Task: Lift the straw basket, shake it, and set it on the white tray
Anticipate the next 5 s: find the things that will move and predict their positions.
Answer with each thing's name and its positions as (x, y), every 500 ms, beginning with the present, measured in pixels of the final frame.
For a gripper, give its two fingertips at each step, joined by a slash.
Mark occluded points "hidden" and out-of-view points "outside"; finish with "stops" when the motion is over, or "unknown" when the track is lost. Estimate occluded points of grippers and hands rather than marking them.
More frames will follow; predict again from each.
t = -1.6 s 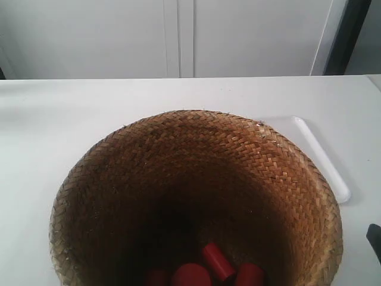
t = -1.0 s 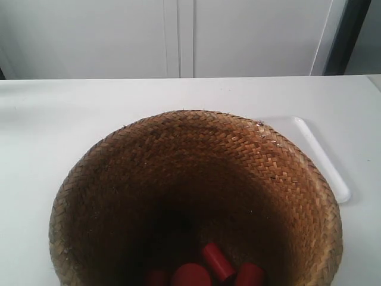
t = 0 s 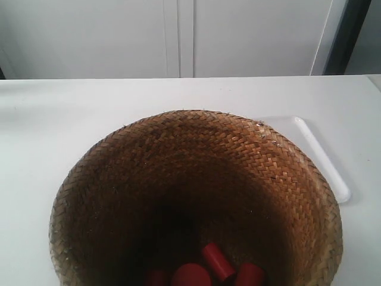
left gripper: outside outside outside outside (61, 41)/(57, 39) (85, 56)/(80, 54) outside (13, 100)/(20, 69) (97, 150)/(127, 70) (80, 134)/(101, 92) (66, 127)/(79, 116)

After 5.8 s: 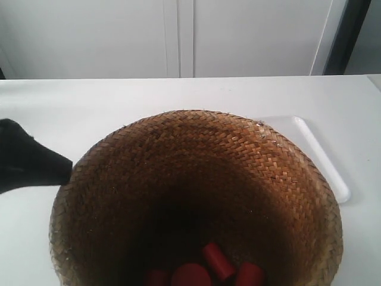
straw basket: (196, 213) (196, 213) (186, 217) (187, 191) (189, 164) (190, 137) (190, 138) (190, 140) (199, 182) (208, 199) (202, 168)
red cylinders: (208, 275) (208, 275) (192, 280) (191, 222) (190, 164) (189, 106) (191, 120) (193, 135) (207, 164) (214, 198) (218, 179)
left gripper: (69, 173)/(65, 169) (113, 195)/(89, 161) (98, 183)/(79, 164) (75, 151)/(56, 141) (53, 120)/(34, 118) (30, 88)/(12, 95) (33, 58)/(15, 68) (37, 29)/(18, 41) (70, 134)/(54, 137) (89, 147)/(73, 150) (41, 70)/(32, 74)
right gripper: outside outside outside outside outside (356, 48)/(372, 51) outside outside (356, 140)/(370, 140) (353, 157)/(368, 157) outside

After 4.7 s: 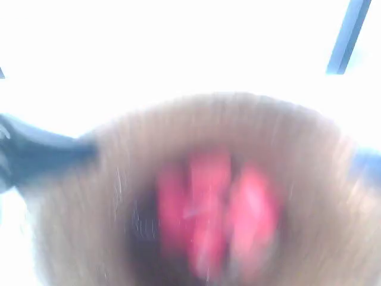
straw basket: (211, 206) (196, 143) (217, 212) (262, 146) (284, 101) (292, 99) (295, 96) (297, 92) (298, 93) (293, 94) (293, 94)
red cylinders: (217, 212) (219, 158) (219, 244) (263, 231) (291, 159) hidden hidden (289, 132) hidden hidden hidden
left gripper: (97, 152)/(80, 155) (3, 15)/(0, 21) (112, 160)/(95, 158) (177, 70)/(160, 69) (212, 41)/(200, 41) (233, 41)/(222, 41) (237, 43)/(227, 42) (238, 44)/(229, 42) (243, 45)/(235, 33) (228, 23)/(218, 23) (171, 4)/(163, 5)
right gripper: (352, 164)/(367, 164) outside (368, 174)/(379, 174) outside outside (351, 23)/(360, 21) (357, 24)/(366, 23) (365, 25)/(374, 25) (374, 25)/(379, 17) outside outside

